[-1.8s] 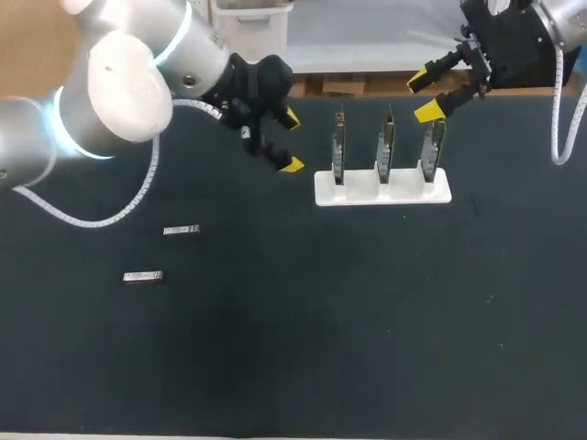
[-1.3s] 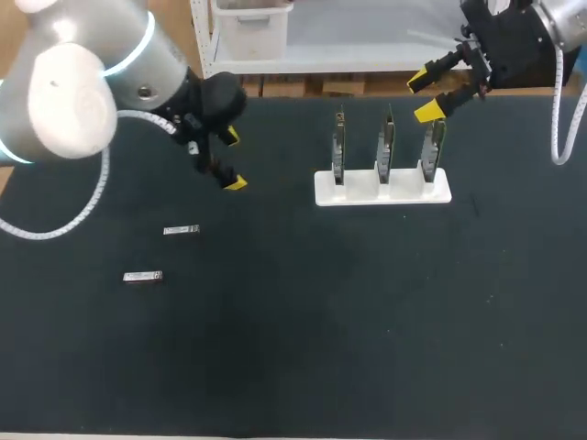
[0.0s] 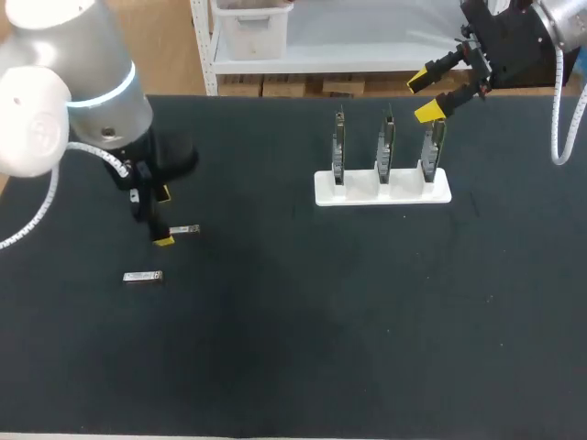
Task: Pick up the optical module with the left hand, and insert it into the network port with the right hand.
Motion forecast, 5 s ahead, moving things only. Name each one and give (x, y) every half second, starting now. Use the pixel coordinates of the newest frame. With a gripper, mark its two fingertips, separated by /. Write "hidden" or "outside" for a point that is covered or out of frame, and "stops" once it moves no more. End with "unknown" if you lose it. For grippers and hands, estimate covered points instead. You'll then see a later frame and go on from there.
silver optical module: (182, 229) (182, 229) (182, 229) (182, 229) (182, 229) (185, 227) (194, 222) (219, 160) (249, 81) (298, 40) (338, 51)
robot's left gripper: (163, 201)/(166, 240) (165, 212)/(166, 252) (166, 213)/(168, 253) (168, 214)/(166, 252) (173, 215)/(171, 253) (171, 227)/(170, 243) (174, 231)/(174, 236) (208, 166)/(209, 171) (238, 91)/(241, 96) (289, 52)/(292, 58) (339, 54)/(342, 59)

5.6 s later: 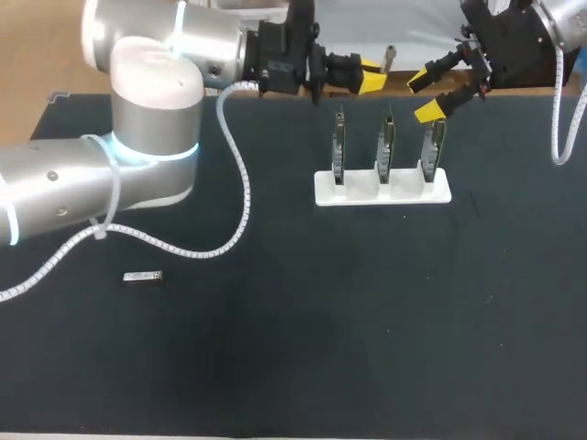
silver optical module: (386, 63) (391, 71) (395, 79) (394, 82) (395, 87) (396, 90) stops
robot's left gripper: (382, 76)/(383, 81) (393, 89)/(394, 93) (395, 93)/(396, 97) (391, 94)/(392, 98) (393, 100)/(393, 104) (393, 101)/(394, 105) stops
robot's right gripper: (418, 117)/(411, 90) (418, 117)/(411, 91) (418, 117)/(411, 91) (418, 117)/(411, 91) (418, 117)/(411, 91) (418, 117)/(411, 91) (418, 117)/(411, 91) (415, 109)/(409, 82) (411, 105)/(402, 75) (407, 105)/(396, 75) (405, 102)/(394, 72)

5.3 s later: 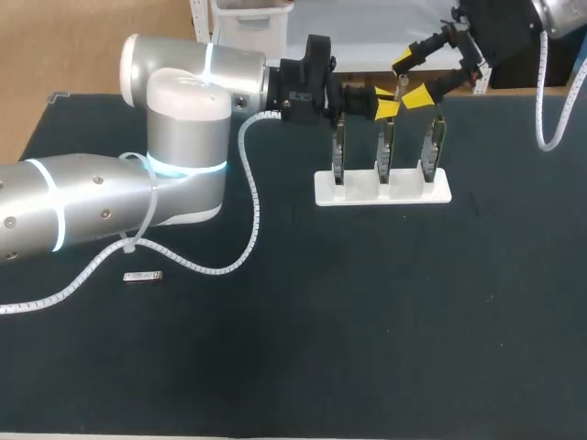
robot's left gripper: (395, 104)/(397, 108) (395, 104)/(397, 108) (396, 104)/(397, 109) (386, 94)/(393, 118) (372, 100)/(381, 134) (371, 113)/(380, 147) stops
robot's right gripper: (405, 103)/(394, 73) (401, 93)/(397, 80) (400, 89)/(399, 84) stops

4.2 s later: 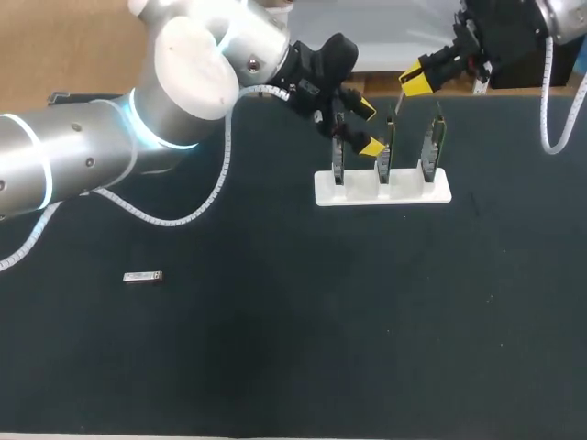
silver optical module: (402, 96) (398, 97) (394, 97) (392, 98) stops
robot's right gripper: (404, 90)/(402, 85) (403, 90)/(402, 85) (399, 92)/(397, 86) (394, 96)/(392, 90) stops

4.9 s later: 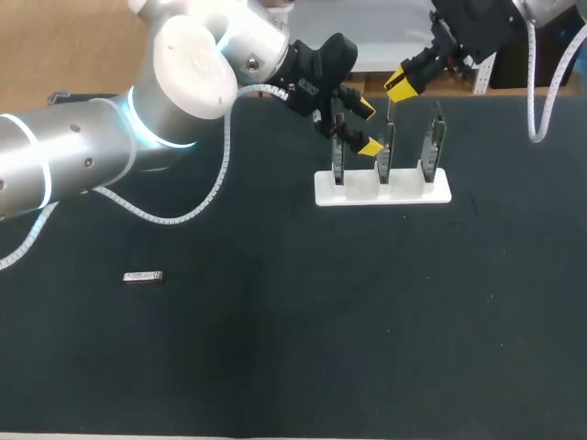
robot's right gripper: (391, 97)/(389, 92) (391, 97)/(389, 92) (392, 95)/(390, 90) (391, 96)/(389, 91) (389, 97)/(388, 92) (389, 96)/(387, 91) (389, 95)/(388, 91) (390, 98)/(388, 93) (390, 102)/(388, 97) (390, 102)/(387, 94) (396, 99)/(386, 71)

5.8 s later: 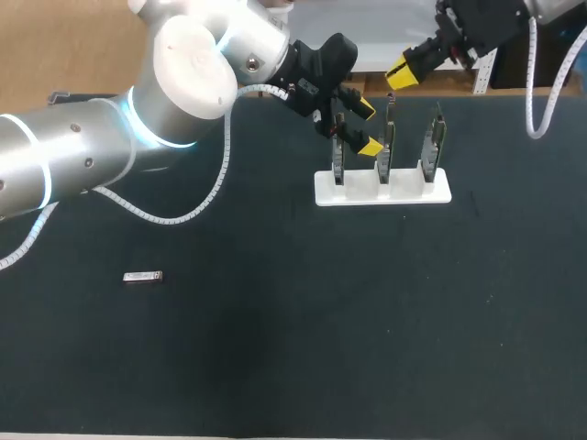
silver optical module: (390, 109) (390, 112) (390, 115) (390, 122) (390, 124) stops
robot's right gripper: (390, 85)/(389, 81) (387, 88)/(387, 88) (389, 100)/(389, 100) (388, 105)/(388, 105) (388, 108)/(388, 108) (388, 109)/(388, 109) (387, 108)/(387, 108) (394, 86)/(394, 86) (435, 86)/(435, 86) (458, 99)/(458, 99) (460, 103)/(460, 102)

